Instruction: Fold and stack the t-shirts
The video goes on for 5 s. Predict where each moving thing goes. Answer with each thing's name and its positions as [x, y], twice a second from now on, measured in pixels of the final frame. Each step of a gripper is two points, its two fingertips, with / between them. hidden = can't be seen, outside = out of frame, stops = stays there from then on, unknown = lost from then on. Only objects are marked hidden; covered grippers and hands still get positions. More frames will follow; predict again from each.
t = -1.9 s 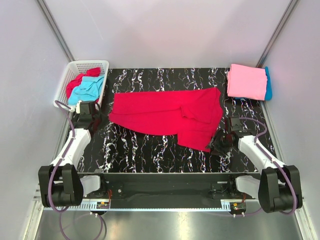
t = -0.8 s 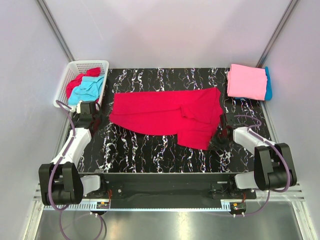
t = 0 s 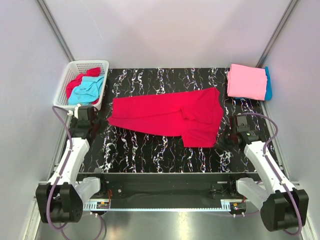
red t-shirt: [174, 115] [172, 115] [170, 112] [169, 109] stops
left gripper: [106, 121]/[106, 119] [106, 123]/[107, 121] [107, 117]/[109, 114] [108, 111]/[111, 106] [110, 107]/[113, 101] [112, 105]/[117, 99] [124, 109]/[132, 103] [129, 110]/[139, 104] [129, 111]/[139, 106] stops
right gripper: [214, 145]/[216, 146] [214, 125]/[215, 127] [212, 111]/[215, 114] [210, 97]/[215, 100] [207, 92]/[213, 96] [201, 96]/[210, 100] [194, 100]/[202, 104] [188, 109]/[195, 114] [186, 111]/[192, 115] [186, 106]/[190, 108] [182, 96]/[189, 99]

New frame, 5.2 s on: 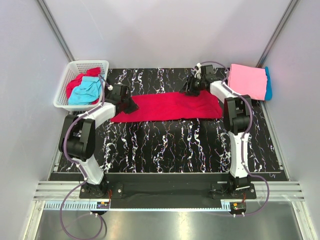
red t-shirt: [167, 106] [167, 106] [168, 107] [168, 107] [169, 107] [167, 110] [170, 117] [174, 123] [176, 126] stops
left gripper: [129, 113]/[139, 108] [127, 108]/[136, 104] [127, 106]/[135, 103] [126, 110]/[133, 108] [126, 113]/[134, 111] [126, 125]/[134, 122] [134, 139]/[143, 139] [145, 154]/[154, 157] [156, 149]/[165, 153] [168, 128]/[176, 130] [179, 106]/[187, 107]
right gripper: [181, 91]/[188, 95] [187, 99]/[195, 102] [192, 103]/[200, 107] [194, 107]/[202, 111] [197, 105]/[205, 110] [196, 100]/[205, 104] [196, 97]/[204, 101] [195, 95]/[203, 98] [193, 101]/[201, 105] [189, 115]/[197, 119] [185, 129]/[194, 133]

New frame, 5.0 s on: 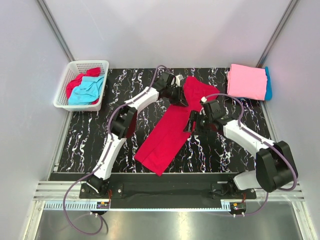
red t-shirt: [177, 125] [177, 125] [176, 125] [173, 124] [169, 124] [166, 122] [166, 118] stops
left gripper: [180, 105]/[188, 106] [179, 105]/[187, 105] [176, 103]/[184, 103] [170, 102]/[177, 101] [160, 101]/[167, 99] [151, 99]/[159, 96] [151, 94]/[158, 91] [149, 90]/[155, 86] [145, 105]/[152, 101] [148, 148]/[156, 146] [149, 157]/[156, 155]
right gripper: [185, 130]/[194, 134] [172, 140]/[183, 142] [170, 145]/[180, 148] [172, 146]/[181, 149] [172, 145]/[182, 147] [173, 143]/[183, 145] [173, 139]/[183, 140] [178, 131]/[187, 132] [183, 136]/[191, 137] [185, 143]/[193, 145] [181, 143]/[190, 145]

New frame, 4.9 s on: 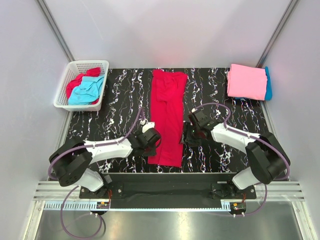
red t-shirt: [167, 118] [166, 122] [163, 127] stops
left gripper: [148, 156]/[155, 155] [146, 160]/[152, 157] [140, 164]/[146, 158] [138, 170]/[144, 167] [139, 175]/[146, 173] [140, 175]/[146, 173] [138, 176]/[144, 173] [139, 176]/[145, 173] [139, 174]/[145, 171] [139, 173]/[144, 170] [142, 172]/[146, 170]
right gripper: [182, 143]/[190, 145] [180, 145]/[190, 147] [179, 149]/[189, 151] [173, 166]/[182, 168] [169, 172]/[177, 173] [166, 172]/[175, 173] [169, 171]/[175, 172] [169, 172]/[175, 173] [170, 172]/[175, 173] [173, 173]/[176, 174] [175, 174]/[178, 174]

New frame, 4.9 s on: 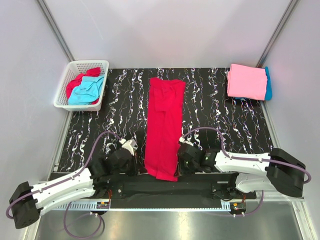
red t-shirt: [165, 128] [165, 125] [166, 116] [166, 112] [166, 110] [166, 109] [166, 109] [166, 109] [166, 109] [166, 110] [169, 113]
left gripper: [142, 173]/[146, 172] [144, 162]/[146, 160] [152, 145]/[154, 143] [154, 121]/[157, 119] [150, 113]/[155, 110] [149, 113]/[154, 111] [148, 119]/[155, 116] [147, 121]/[154, 118] [145, 121]/[152, 118] stops
right gripper: [174, 175]/[178, 175] [177, 168]/[180, 169] [183, 143]/[186, 144] [180, 120]/[183, 121] [179, 107]/[184, 109] [180, 109]/[186, 111] [180, 120]/[186, 121] [178, 123]/[185, 124] [179, 126]/[184, 127] [180, 127]/[183, 128] [183, 129]/[186, 129]

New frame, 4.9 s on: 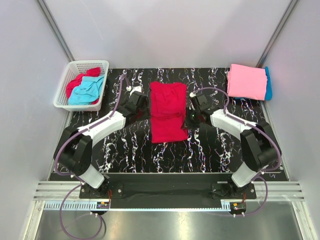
red t-shirt: [169, 113] [171, 116] [172, 116] [172, 116] [171, 115] [169, 114] [168, 113] [168, 113] [168, 113] [165, 112] [162, 111]
left gripper: [143, 119]/[150, 117] [143, 120]/[151, 117] [159, 133]/[167, 131] [159, 147]/[167, 146] [157, 148]/[165, 147] [155, 150]/[163, 148] [150, 152]/[159, 151] [151, 150]/[160, 149] [161, 141]/[169, 139] stops
right gripper: [182, 127]/[186, 128] [185, 137]/[189, 139] [185, 131]/[192, 134] [183, 132]/[191, 134] [181, 133]/[189, 134] [181, 130]/[189, 131] [182, 128]/[190, 128] [182, 128]/[190, 128] [181, 127]/[189, 128] [181, 123]/[189, 124] [181, 119]/[189, 121]

